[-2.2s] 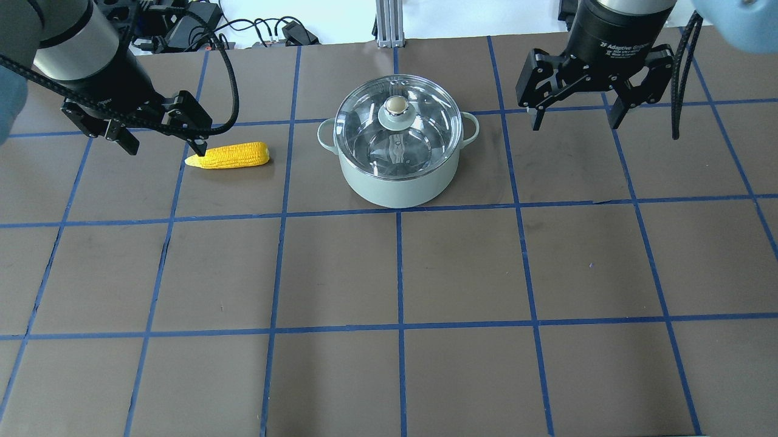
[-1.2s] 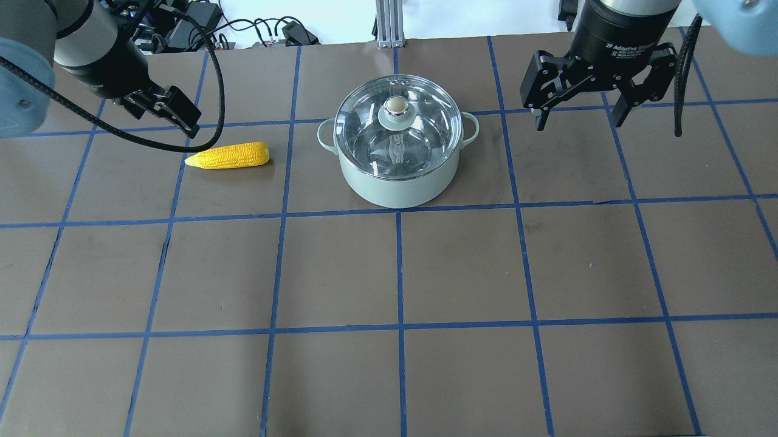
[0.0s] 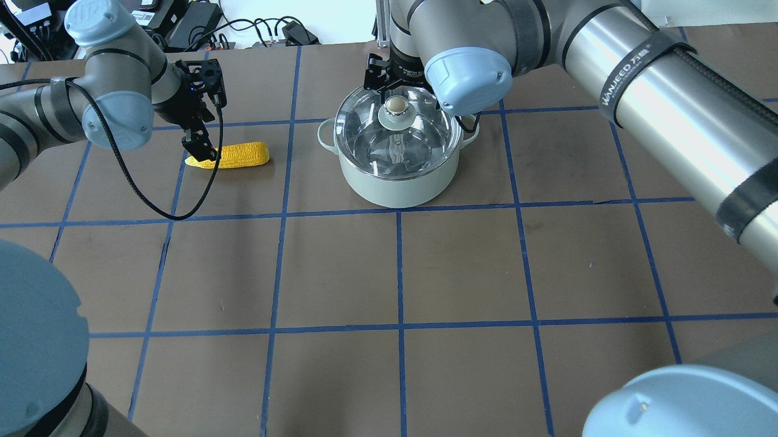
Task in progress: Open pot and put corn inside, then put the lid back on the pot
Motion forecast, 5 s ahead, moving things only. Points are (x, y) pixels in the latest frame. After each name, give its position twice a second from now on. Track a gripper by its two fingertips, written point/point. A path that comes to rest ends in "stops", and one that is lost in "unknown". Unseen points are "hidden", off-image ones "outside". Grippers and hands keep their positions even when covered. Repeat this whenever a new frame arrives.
yellow corn cob: (229, 155) (229, 155) (229, 155) (229, 155) (228, 155) (220, 142) (238, 119) (278, 95) (327, 89) (393, 112) (403, 127)
glass pot lid with knob: (397, 126) (397, 126) (397, 126) (397, 126) (397, 126) (397, 118) (436, 114) (503, 118) (550, 125) (564, 138) (567, 139)
robot's left gripper: (210, 122)/(216, 157) (214, 131)/(214, 165) (219, 137)/(218, 171) (221, 142)/(220, 176) (223, 150)/(223, 175) (215, 146)/(215, 161) (199, 109)/(201, 126) (251, 85)/(253, 101) (320, 77)/(323, 94) (382, 108)/(384, 123) (394, 124)/(395, 139)
robot's right gripper: (387, 99)/(437, 104) (378, 106)/(425, 111) (380, 108)/(424, 110) (378, 110)/(422, 110) (383, 114)/(414, 113) (385, 107)/(411, 107) (399, 87)/(427, 87) (483, 72)/(516, 71) (538, 112)/(574, 109) (550, 118)/(586, 115) (551, 118)/(587, 115)

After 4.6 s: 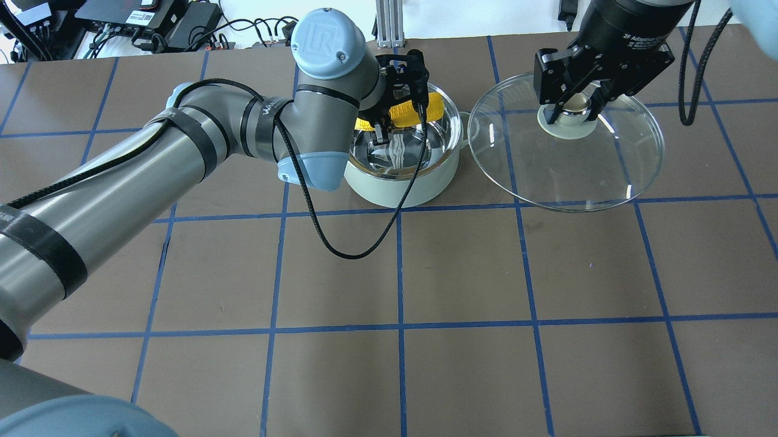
yellow corn cob: (400, 114) (403, 128) (403, 138) stops
glass pot lid with knob: (565, 140) (567, 139) (567, 138) (567, 133) (558, 113) (476, 104) (414, 109) (403, 117) (402, 123) (400, 127) (398, 129)
robot's left gripper: (386, 110)/(388, 126) (394, 126)/(395, 140) (391, 107)/(397, 145) (380, 82)/(392, 128) (288, 70)/(314, 110) (204, 77)/(248, 99) (167, 93)/(222, 98) (152, 105)/(211, 106) (152, 125)/(212, 125) (156, 134)/(215, 132) (157, 134)/(216, 132)
robot's right gripper: (550, 118)/(586, 115) (551, 118)/(587, 115) (551, 117)/(587, 114) (552, 116)/(588, 113) (545, 94)/(580, 89) (464, 85)/(495, 81) (396, 92)/(424, 93) (390, 99)/(416, 100) (390, 106)/(416, 107) (391, 112)/(416, 112) (387, 117)/(412, 117)

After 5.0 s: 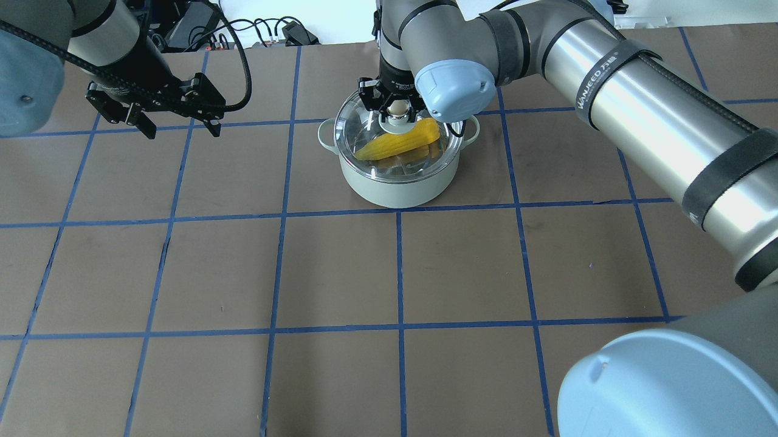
robot's right gripper: (387, 117)/(412, 117) (385, 117)/(410, 117) (385, 111)/(410, 111) (386, 114)/(411, 113) (386, 116)/(411, 115) (378, 102)/(427, 100) (448, 96)/(507, 95) (531, 127)/(595, 124) (541, 128)/(606, 124) (549, 127)/(615, 122) (549, 127)/(615, 121)

